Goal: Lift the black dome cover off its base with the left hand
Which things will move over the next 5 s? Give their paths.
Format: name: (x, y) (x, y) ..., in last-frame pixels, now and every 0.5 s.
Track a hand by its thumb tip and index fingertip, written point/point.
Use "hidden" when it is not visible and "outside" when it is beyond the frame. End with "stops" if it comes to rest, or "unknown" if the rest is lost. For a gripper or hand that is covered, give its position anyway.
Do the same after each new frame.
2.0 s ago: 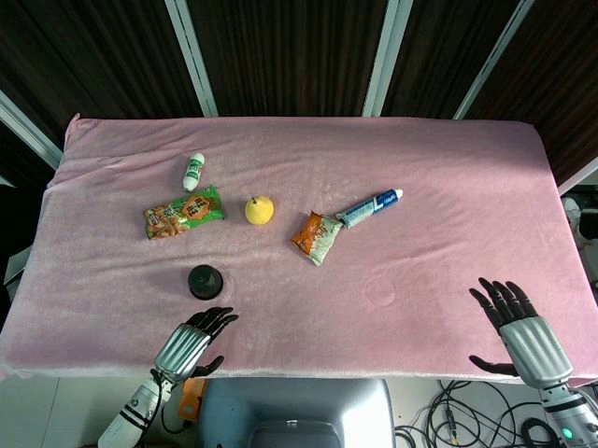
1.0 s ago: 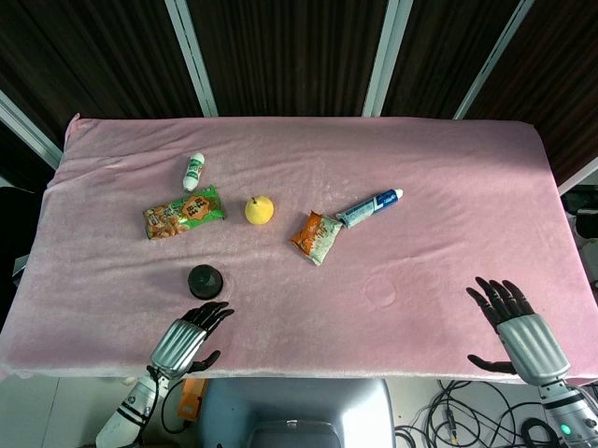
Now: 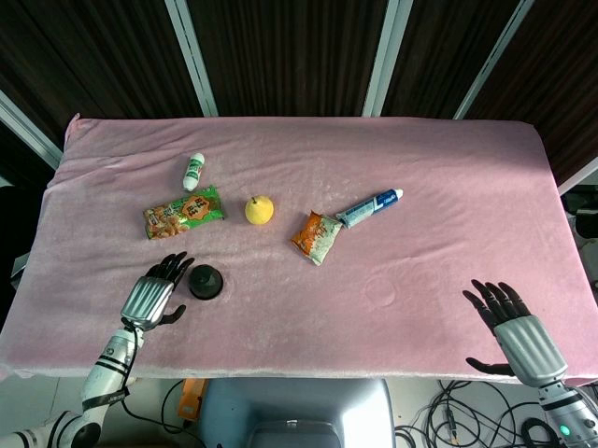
black dome cover: (205, 281) (205, 281) (206, 281) (209, 281) (212, 283) (206, 284) (198, 279) (200, 283) (187, 273) (167, 265) (205, 283)
black round base with dice: (206, 283) (206, 283) (207, 283) (211, 283) (214, 284) (208, 285) (201, 282) (206, 288) (191, 277) (168, 267) (210, 288)
left robot hand: (184, 306)/(194, 259) (194, 304)/(202, 257) (208, 301)/(213, 254) (217, 301)/(218, 254) (219, 301)/(221, 260) (212, 301)/(215, 263) (204, 297)/(207, 259) (206, 301)/(208, 263) (194, 292)/(196, 253) (175, 282)/(181, 246) (210, 301)/(212, 262)
right robot hand: (466, 359)/(463, 291) (464, 365)/(457, 297) (464, 362)/(459, 294) (464, 362)/(459, 294) (465, 363)/(459, 295) (465, 363)/(458, 295) (464, 364)/(457, 295) stops

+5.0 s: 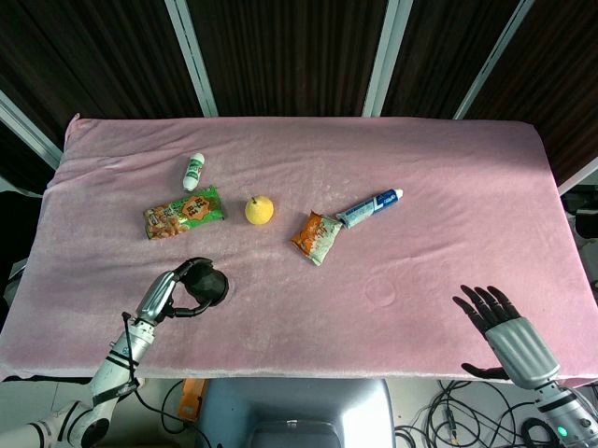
black dome cover: (205, 283) (206, 288) (206, 294) (206, 294) (206, 294) (205, 292) (205, 288) (187, 299) (163, 303) (159, 306) (159, 307)
left robot hand: (210, 301)/(212, 262) (212, 305)/(216, 270) (210, 312)/(214, 271) (206, 313)/(210, 265) (204, 311)/(208, 263) (203, 307)/(208, 266) (202, 303)/(206, 269) (183, 315)/(188, 280) (160, 319)/(165, 283) (151, 326)/(154, 280) (126, 331)/(131, 289)

